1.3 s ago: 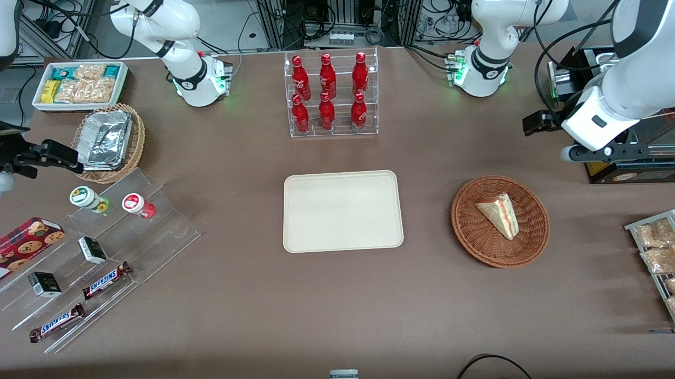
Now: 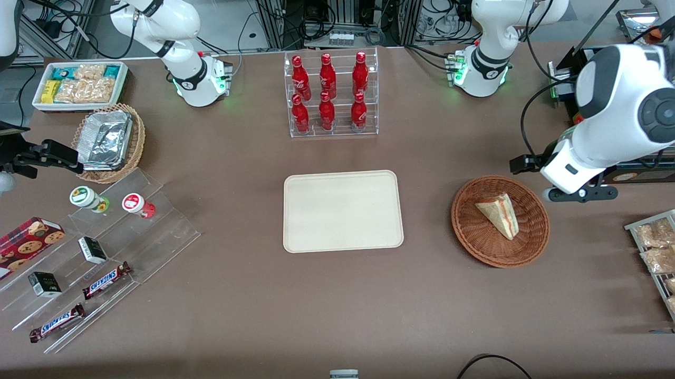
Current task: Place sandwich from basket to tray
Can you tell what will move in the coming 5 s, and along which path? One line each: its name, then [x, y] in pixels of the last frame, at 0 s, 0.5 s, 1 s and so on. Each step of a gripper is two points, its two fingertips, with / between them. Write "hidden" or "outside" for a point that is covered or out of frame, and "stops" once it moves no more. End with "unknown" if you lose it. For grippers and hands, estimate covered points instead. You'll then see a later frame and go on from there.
wrapped triangular sandwich: [500, 215] [500, 215] [500, 215] [500, 215] [500, 215] [500, 215] [497, 213] [491, 211] [470, 211] [413, 212] [369, 210]
gripper: [516, 171]/[553, 168] [502, 188]/[535, 184] [496, 200]/[526, 191] [499, 208]/[525, 195] [498, 212]/[521, 196] [494, 214]/[516, 198] [491, 213]/[508, 200] [500, 201]/[507, 196] [470, 198]/[475, 196] [411, 196]/[417, 196] [365, 193]/[370, 192]

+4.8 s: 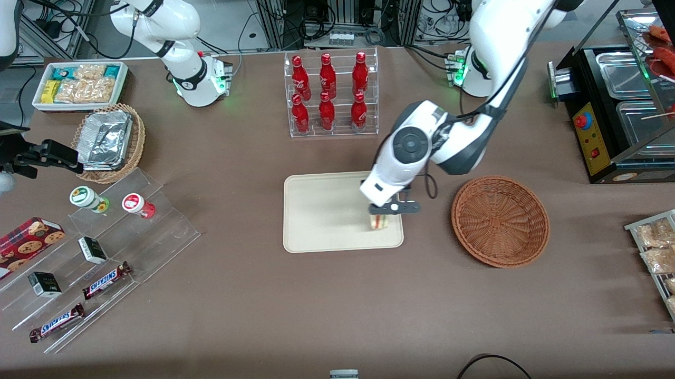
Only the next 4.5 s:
wrapped triangular sandwich: [378, 210] [357, 210] [347, 211] stops
gripper: [379, 193]/[384, 193] [352, 197]/[357, 196] [342, 200]/[347, 200] [342, 202]/[347, 202] [337, 204]/[352, 201] [329, 201]/[359, 196] [354, 205]/[387, 203] [409, 210]/[445, 211] [438, 203]/[475, 204] [474, 183]/[513, 185]

